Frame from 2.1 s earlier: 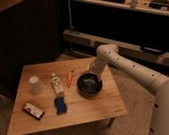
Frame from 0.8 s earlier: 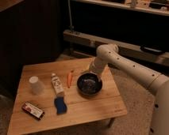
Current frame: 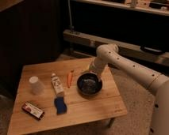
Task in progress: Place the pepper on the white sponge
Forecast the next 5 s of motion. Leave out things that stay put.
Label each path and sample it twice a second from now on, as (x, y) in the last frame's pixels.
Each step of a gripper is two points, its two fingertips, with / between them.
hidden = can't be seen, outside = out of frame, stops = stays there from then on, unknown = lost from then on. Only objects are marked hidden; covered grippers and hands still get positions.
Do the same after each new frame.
robot's right gripper: (97, 79)/(81, 73) (97, 79)/(81, 73) (95, 74)/(79, 69) (83, 65)/(68, 61) (75, 68)/(59, 67) (73, 71)/(58, 71) (73, 73)/(58, 74) (74, 74)/(59, 74) (74, 74)/(59, 74) (74, 74)/(59, 75) (74, 75)/(60, 76)

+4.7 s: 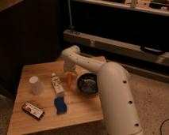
orange pepper: (70, 79) (70, 79) (69, 79) (68, 80) (68, 80) (71, 78) (70, 89) (68, 97) (64, 100) (63, 101) (61, 102)
robot's right gripper: (75, 75)/(60, 75) (73, 75)/(61, 76) (72, 76)/(62, 77) (71, 76)/(61, 78) (68, 76)/(65, 76) (69, 75)/(67, 75) (71, 83)/(68, 83) (64, 95)/(61, 96) (61, 94)/(58, 95) (61, 94)/(58, 96) (59, 95)/(56, 96)

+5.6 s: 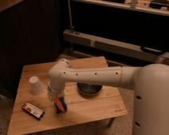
robot's right gripper: (53, 98)/(51, 100) (54, 100)/(52, 101) (54, 101)/(52, 103) (57, 102)/(54, 103) (58, 101)/(56, 102) (57, 97)/(55, 98) (56, 96)/(53, 97) (55, 98)/(53, 99) (56, 99)/(54, 100) (56, 100)/(53, 101) (58, 99)/(50, 105)

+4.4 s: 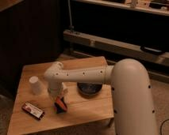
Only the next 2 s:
robot's right gripper: (56, 100)/(53, 101) (57, 99)/(51, 104) (61, 96)/(47, 107) (61, 96)/(46, 108) (61, 94)/(46, 105)

